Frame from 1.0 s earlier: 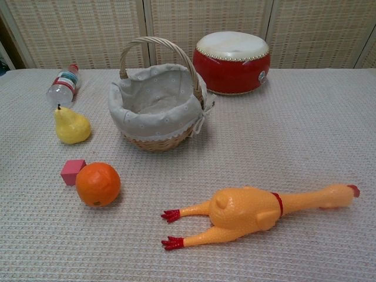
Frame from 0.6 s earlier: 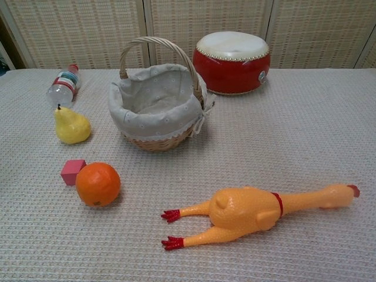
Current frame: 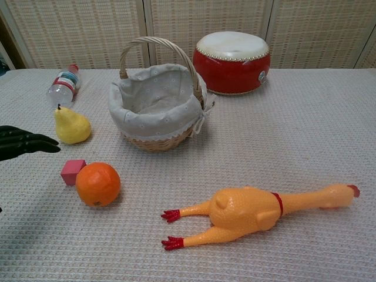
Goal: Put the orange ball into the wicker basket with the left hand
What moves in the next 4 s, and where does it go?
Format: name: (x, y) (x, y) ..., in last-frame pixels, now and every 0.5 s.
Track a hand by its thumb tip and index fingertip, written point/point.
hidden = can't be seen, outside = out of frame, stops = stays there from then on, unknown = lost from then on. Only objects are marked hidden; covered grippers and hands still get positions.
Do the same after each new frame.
orange ball: (98, 184) (98, 184) (98, 184) (97, 184) (88, 167) (102, 108) (138, 74) (159, 85) (162, 109)
pink cube: (74, 172) (74, 172) (74, 172) (73, 173) (57, 172) (65, 170) stops
five-fingered robot hand: (1, 210)/(59, 150) (46, 219)/(102, 168) (81, 214)/(131, 168) (79, 212)/(126, 171) (78, 186)/(113, 155) (94, 128)/(127, 92) (133, 92)/(161, 60) (144, 85)/(168, 52) (131, 83)/(155, 45)

